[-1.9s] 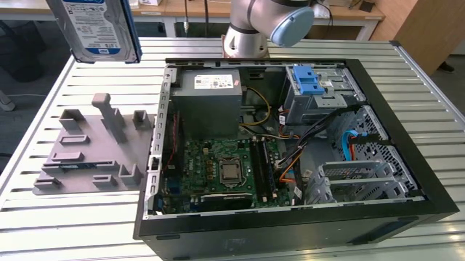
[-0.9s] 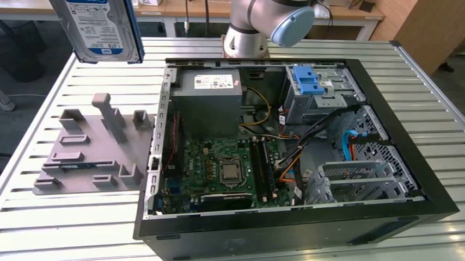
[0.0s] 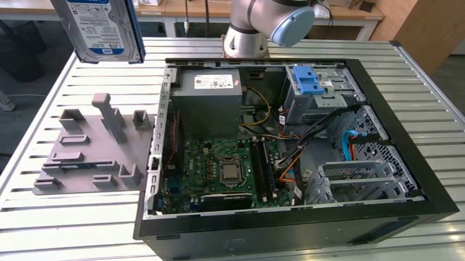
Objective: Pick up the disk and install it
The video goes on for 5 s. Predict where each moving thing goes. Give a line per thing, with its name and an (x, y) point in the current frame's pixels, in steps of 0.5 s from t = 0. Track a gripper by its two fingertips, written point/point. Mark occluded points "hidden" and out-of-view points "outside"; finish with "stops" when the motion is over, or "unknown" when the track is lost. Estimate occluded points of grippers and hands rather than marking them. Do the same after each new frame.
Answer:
hard disk in blue caddy: (100, 20) (103, 20) (106, 20) (108, 20) (110, 20) (112, 20) (114, 20) (115, 20) (117, 20) stops

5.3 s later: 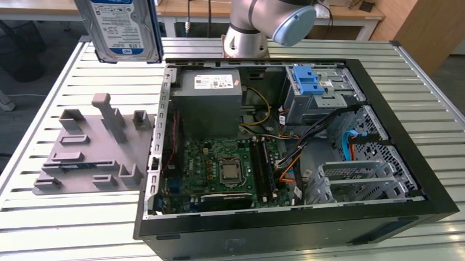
hard disk in blue caddy: (121, 20) (122, 20) (123, 20) (124, 20) (126, 20) (126, 20) (128, 20) (131, 20) (135, 20) stops

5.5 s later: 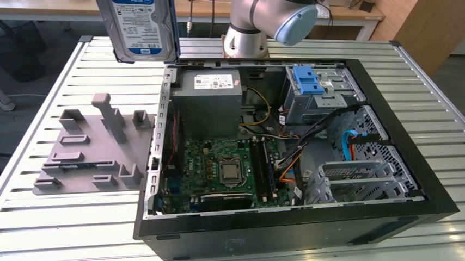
hard disk in blue caddy: (140, 20) (141, 20) (143, 20) (143, 20) (143, 20) (144, 20) (146, 20) (147, 20) (148, 20) stops

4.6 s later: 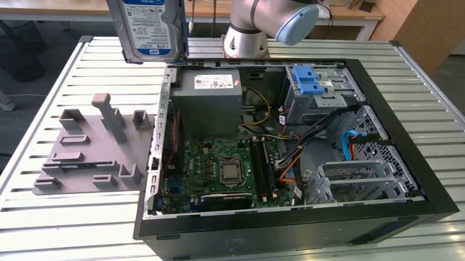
hard disk in blue caddy: (150, 20) (151, 20) (152, 21) (152, 22) (152, 24) (153, 25) (157, 27) (162, 27) (168, 28) (173, 30) (178, 32)
black robot gripper: outside outside outside outside outside (122, 4)/(126, 1) (126, 7)/(130, 2) (133, 7)/(136, 3) (140, 8)/(142, 4) (145, 10)/(148, 5) (151, 12)/(153, 7)

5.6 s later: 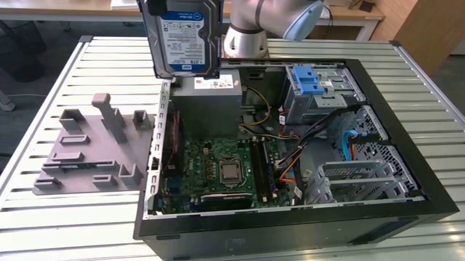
hard disk in blue caddy: (184, 34) (189, 35) (194, 36) (200, 37) (210, 38) (219, 39) (221, 42) (227, 46) (236, 49) (247, 51) (253, 53)
black robot gripper: (158, 14)/(160, 9) (163, 15)/(165, 10) (169, 17)/(170, 11) (175, 18)/(177, 13) (186, 20)/(187, 14) (196, 22)/(197, 16) (198, 25)/(198, 19) (204, 29)/(205, 23) (214, 33)/(215, 27) (227, 37)/(227, 31) (233, 40)/(233, 34)

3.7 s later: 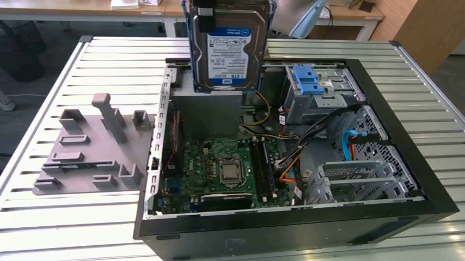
hard disk in blue caddy: (230, 48) (240, 50) (249, 52) (255, 54) (257, 55) (257, 55) (257, 55) (258, 56) (259, 58) (260, 66) (265, 75)
black robot gripper: (207, 30)/(208, 25) (219, 35)/(220, 29) (229, 38)/(229, 32) (236, 41)/(236, 35) (238, 42)/(238, 36) (238, 42)/(238, 36) (238, 42)/(238, 36) (239, 43)/(239, 37) (240, 45)/(240, 39) (241, 53)/(241, 47) (246, 63)/(246, 58)

